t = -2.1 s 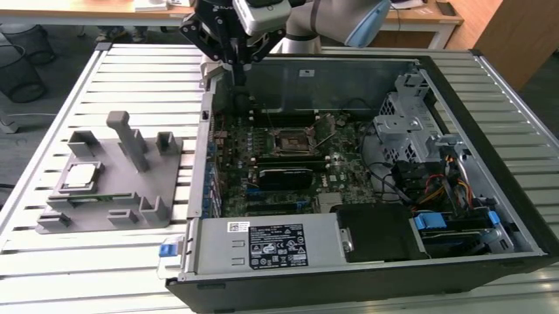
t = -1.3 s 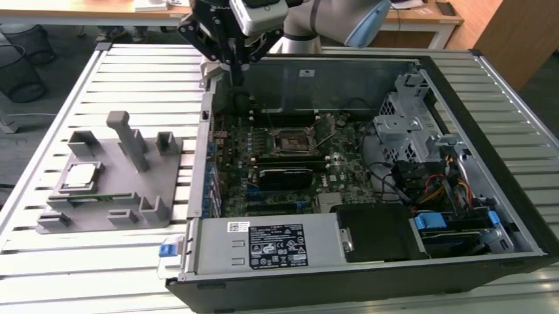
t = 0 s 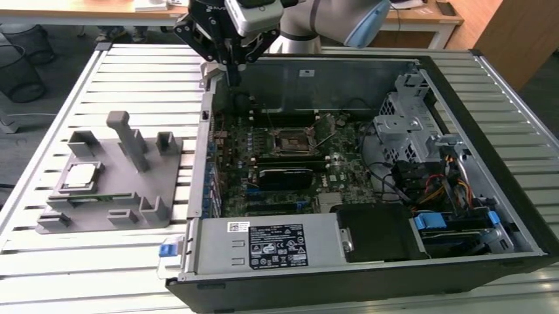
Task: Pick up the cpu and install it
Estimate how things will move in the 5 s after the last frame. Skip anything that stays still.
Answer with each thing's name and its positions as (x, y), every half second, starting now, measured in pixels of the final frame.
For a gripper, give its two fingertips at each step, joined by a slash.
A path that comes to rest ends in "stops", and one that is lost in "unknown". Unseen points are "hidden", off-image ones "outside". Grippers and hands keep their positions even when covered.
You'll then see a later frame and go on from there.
gripper: (236, 89)/(235, 89) (235, 89)/(234, 89) (234, 89)/(233, 89) (232, 90)/(232, 90) (231, 90)/(231, 90) (230, 90)/(230, 90) (229, 90)/(228, 90) (228, 90)/(227, 90) stops

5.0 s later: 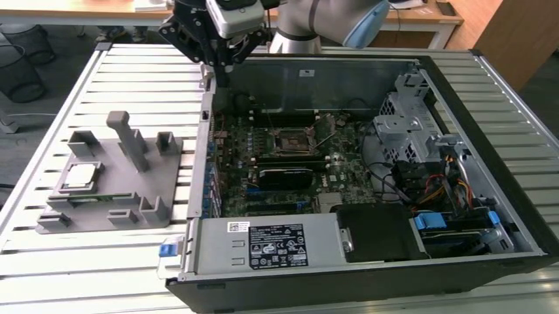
gripper: (224, 90)/(224, 90) (223, 91)/(223, 91) (222, 91)/(221, 91) (221, 91)/(220, 91) (219, 91)/(219, 91) (218, 91)/(218, 91) (217, 91)/(216, 91) (215, 91)/(215, 91) stops

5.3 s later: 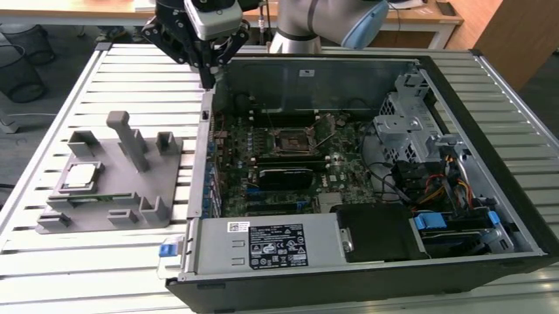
gripper: (211, 92)/(210, 92) (209, 92)/(209, 92) (208, 92)/(208, 92) (207, 92)/(206, 92) (206, 92)/(205, 92) (204, 92)/(204, 92) (203, 92)/(203, 92) (202, 93)/(201, 93) (200, 93)/(200, 93) (198, 93)/(198, 93) (194, 93)/(193, 93)

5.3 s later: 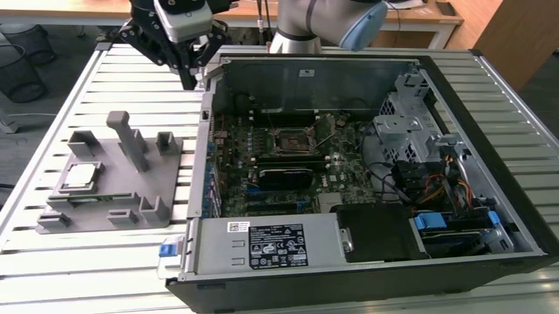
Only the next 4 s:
gripper: (192, 93)/(192, 93) (190, 93)/(189, 93) (187, 94)/(187, 94) (185, 94)/(184, 94) (182, 94)/(182, 94) (180, 94)/(180, 94) (178, 94)/(178, 94) (176, 94)/(176, 94) (174, 95)/(173, 95)

